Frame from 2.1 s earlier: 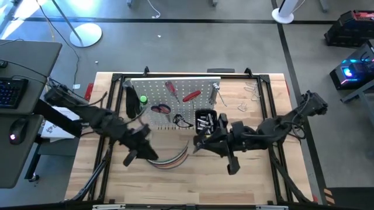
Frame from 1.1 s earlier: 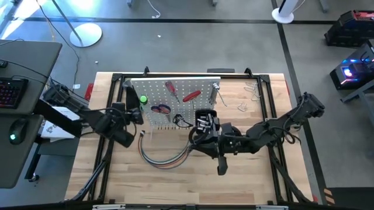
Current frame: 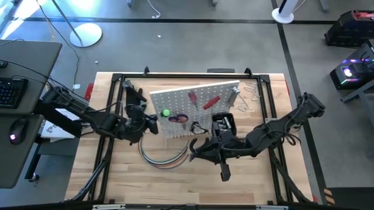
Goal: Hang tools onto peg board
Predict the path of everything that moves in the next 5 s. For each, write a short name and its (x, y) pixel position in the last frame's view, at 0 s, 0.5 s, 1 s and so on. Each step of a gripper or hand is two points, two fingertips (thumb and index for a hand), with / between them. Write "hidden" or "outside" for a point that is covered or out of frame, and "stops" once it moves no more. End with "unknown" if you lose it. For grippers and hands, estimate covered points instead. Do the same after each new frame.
white pegboard: (196, 111) (208, 117) (211, 118) (212, 119) (212, 120) (212, 121) (211, 121) (210, 119) (209, 116) (207, 114) (207, 113)
black-handled pliers: (192, 151) (191, 169) (186, 168) (177, 161) (179, 157) (184, 155) (185, 152) (181, 152) (180, 148) (179, 144) (179, 140)
green-capped screwdriver: (165, 113) (183, 126) (188, 129) (188, 131) (189, 133) (189, 133) (189, 134) (187, 132) (185, 127) (183, 123) (182, 121)
black bin of sockets: (224, 125) (236, 128) (239, 128) (240, 128) (240, 128) (239, 128) (239, 128) (238, 128) (237, 127) (235, 126) (235, 124)
robot's left gripper: (160, 115)/(160, 115) (175, 130)/(175, 130) (177, 131)/(177, 131) (177, 133)/(177, 133) (175, 132)/(175, 132) (174, 129)/(174, 129) (167, 147)/(167, 147) (158, 143)/(158, 143) (158, 142)/(158, 142) (158, 143)/(158, 143) (156, 159)/(156, 159)
robot's right gripper: (192, 153)/(192, 152) (193, 164)/(193, 163) (191, 161)/(191, 161) (181, 155)/(180, 154) (180, 155)/(180, 154) (184, 151)/(184, 150) (184, 149)/(184, 148) (180, 150)/(180, 149) (179, 144)/(179, 143) (177, 142)/(177, 141) (177, 140)/(177, 138)

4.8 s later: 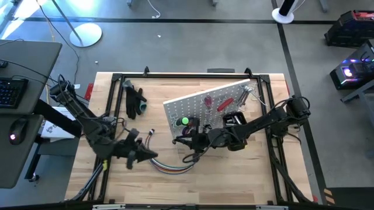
black-handled pliers: (179, 140) (179, 140) (179, 140) (179, 136) (178, 133) (176, 131) stops
robot's left gripper: (158, 155)/(158, 155) (167, 158)/(167, 158) (181, 145)/(181, 145) (181, 141)/(181, 141) (180, 135)/(180, 135) (174, 135)/(174, 135) (171, 148)/(171, 148) (155, 142)/(155, 142) (154, 140)/(154, 140) (167, 147)/(167, 147) (172, 136)/(172, 136)
robot's right gripper: (177, 140)/(177, 138) (177, 140)/(177, 138) (177, 140)/(177, 138) (177, 142)/(177, 137) (178, 138)/(178, 133) (177, 135)/(177, 130) (175, 136)/(175, 130) (183, 154)/(183, 149) (228, 143)/(228, 143) (236, 123)/(236, 123) (244, 117)/(244, 117)

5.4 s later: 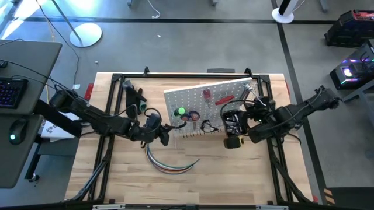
white pegboard: (206, 108) (195, 105) (195, 104) (194, 100) (194, 96) (194, 93) (195, 90) stops
black-handled pliers: (176, 125) (161, 116) (161, 113) (162, 111) (163, 109) (164, 106) stops
green-capped screwdriver: (179, 112) (166, 101) (165, 100) (164, 95) (164, 90) (165, 85) (166, 81) stops
black bin of sockets: (234, 123) (221, 123) (221, 123) (220, 120) (220, 117) (220, 114) stops
robot's left gripper: (172, 128)/(172, 128) (169, 122)/(169, 122) (166, 120)/(166, 120) (166, 113)/(166, 113) (165, 114)/(165, 114) (163, 111)/(163, 111) (164, 108)/(164, 108) (154, 109)/(154, 109) (158, 119)/(158, 119) (160, 120)/(160, 120) (157, 122)/(157, 122)
robot's right gripper: (244, 103)/(244, 103) (229, 107)/(229, 107) (220, 110)/(220, 110) (218, 108)/(218, 108) (214, 103)/(214, 103) (211, 100)/(211, 100) (209, 102)/(209, 102) (209, 106)/(209, 106) (220, 125)/(220, 125) (236, 136)/(236, 136) (243, 118)/(243, 118)

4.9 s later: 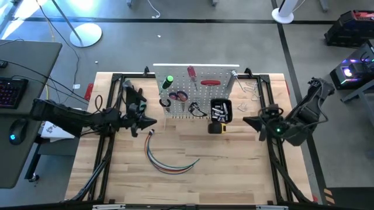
robot's left gripper: (157, 122)/(157, 122) (156, 121)/(156, 121) (157, 116)/(157, 116) (156, 114)/(156, 114) (157, 120)/(157, 120) (156, 120)/(156, 120) (144, 112)/(144, 112) (144, 112)/(144, 112) (145, 116)/(145, 116) (147, 123)/(147, 123) (147, 123)/(147, 123)
robot's right gripper: (242, 119)/(242, 119) (244, 125)/(244, 125) (238, 128)/(238, 128) (234, 124)/(234, 124) (230, 124)/(230, 124) (230, 124)/(230, 124) (235, 120)/(235, 120) stops

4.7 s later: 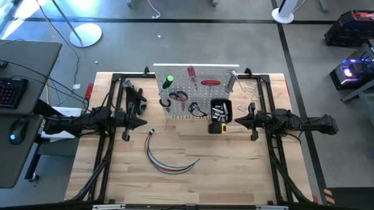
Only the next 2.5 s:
human hand: outside outside (1, 143)/(11, 139) (1, 134)/(10, 123) stops

